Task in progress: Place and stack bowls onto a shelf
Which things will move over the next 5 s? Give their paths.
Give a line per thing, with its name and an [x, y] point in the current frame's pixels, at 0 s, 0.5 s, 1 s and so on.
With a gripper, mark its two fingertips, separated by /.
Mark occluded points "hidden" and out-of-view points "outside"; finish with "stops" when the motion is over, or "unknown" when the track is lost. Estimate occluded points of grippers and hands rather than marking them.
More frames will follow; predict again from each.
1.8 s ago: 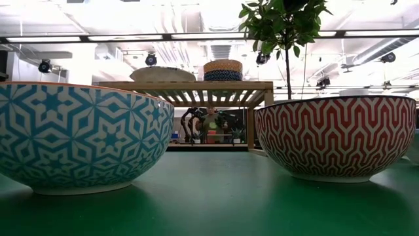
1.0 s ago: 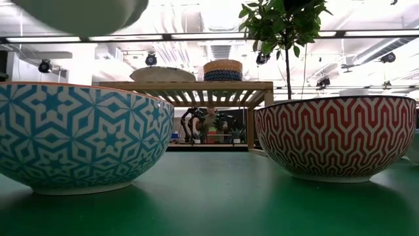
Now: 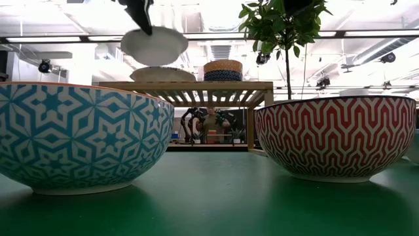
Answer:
white paper bowl with blue rim: [155, 46] [159, 58] [162, 66] [161, 68] [161, 71] stops
red patterned bowl: [335, 138] [335, 138] [335, 138] [335, 138] [335, 138] [335, 138] [335, 138] [335, 138] [335, 138] [324, 139] [324, 139]
robot's left gripper: [151, 32]/[151, 32] [156, 48]/[156, 48] [158, 52]/[157, 53] [150, 41]/[149, 37] [140, 1]/outside outside outside [118, 3]/outside [117, 9]/outside stops
robot's right gripper: outside outside outside outside outside outside [279, 1]/[275, 11] [379, 10]/[365, 26] [397, 96]/[382, 103] [348, 122]/[346, 123] [306, 50]/[306, 50]

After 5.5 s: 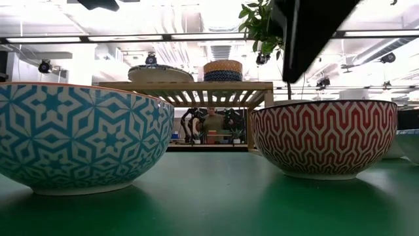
red patterned bowl: [324, 139] [324, 139] [260, 91] [194, 15] [185, 18] [213, 46] [221, 57] [224, 59] [224, 57] [223, 59] [223, 62]
robot's left gripper: [118, 8]/outside [118, 9]/outside [123, 10]/[116, 0] [125, 10]/[119, 2] [125, 10]/[119, 2] stops
robot's right gripper: [301, 67]/[294, 77] [304, 138]/[296, 138] [273, 83]/[273, 84] outside [176, 12]/[176, 12] [206, 47]/[206, 47] [210, 54]/[210, 54] [211, 55]/[213, 55] [212, 43]/[214, 43] [206, 51]/[212, 51] [204, 42]/[211, 42]

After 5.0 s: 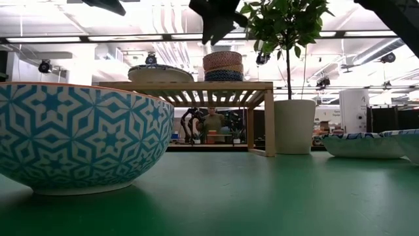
robot's left gripper: [125, 12]/[119, 5] [125, 12]/[119, 5] [124, 17]/[118, 11] [123, 20]/[118, 13] [113, 32]/[107, 22] [98, 27]/[86, 10] [100, 25]/[89, 6] [104, 24]/[93, 7] [105, 24]/[93, 8] [105, 24]/[93, 8] [107, 25]/[96, 10]
robot's right gripper: [204, 42]/[211, 42] [200, 49]/[201, 49] [203, 56]/[203, 56] [203, 45]/[203, 45] [205, 3]/[205, 3] outside [262, 4]/[262, 4] [319, 60]/[319, 60] [346, 111]/[348, 111] [337, 133]/[346, 129] [339, 147]/[342, 144]

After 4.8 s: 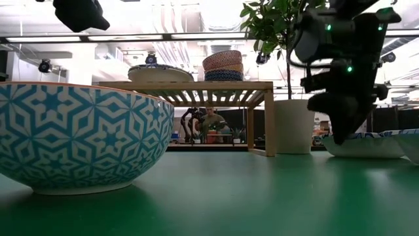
white paper bowl with blue rim: [365, 145] [359, 137] [301, 75] [239, 33] [218, 32] [206, 22] [189, 13] [168, 6] [156, 12] [152, 41] [153, 53]
robot's left gripper: [107, 25]/[96, 10] [108, 24]/[96, 9] [116, 4]/outside outside outside outside outside outside outside [152, 27]/[152, 27] [156, 37]/[156, 37]
robot's right gripper: [336, 142]/[342, 138] [333, 135]/[333, 135] [292, 52]/[292, 53] outside outside outside outside outside outside outside outside

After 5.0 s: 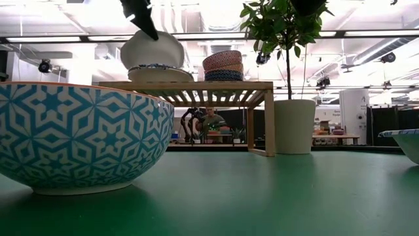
white paper bowl with blue rim: [153, 53] [155, 58] [159, 69] stops
teal star-patterned bowl: [79, 136] [79, 136] [79, 136] [79, 136] [77, 136] [70, 134] [63, 132] [73, 110] [147, 10] [176, 20] [199, 29]
robot's left gripper: [156, 37]/[156, 37] [157, 40]/[158, 42] [152, 41]/[151, 42] [135, 36]/[132, 28] [126, 31]/[108, 13] [128, 104]/[112, 100] [110, 138]/[100, 137] [106, 116]/[106, 116] [163, 26]/[163, 26] [198, 22]/[199, 22] [187, 28]/[187, 28]
robot's right gripper: outside outside outside outside outside/[257, 5] outside outside outside outside outside outside

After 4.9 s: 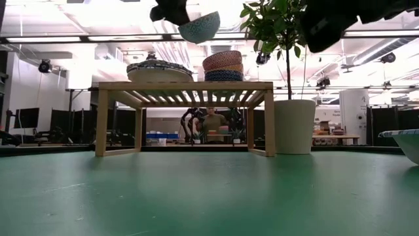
teal star-patterned bowl: [200, 28] [200, 33] [210, 42] [215, 48] [219, 49] [220, 55] stops
robot's left gripper: [190, 27]/[190, 27] [189, 31]/[189, 31] [199, 41]/[199, 41] [204, 48]/[204, 48] [207, 50]/[208, 50] [208, 49]/[209, 48] [208, 49]/[211, 47] [207, 44]/[211, 42] [204, 30]/[204, 28] outside outside
robot's right gripper: outside outside/[305, 2] [308, 4]/[306, 6] [308, 4]/[306, 6] [308, 4]/[306, 6] [308, 4]/[306, 6] [308, 4]/[306, 6] [308, 4]/[306, 6] [304, 9]/[302, 11] outside [275, 19]/[276, 22]

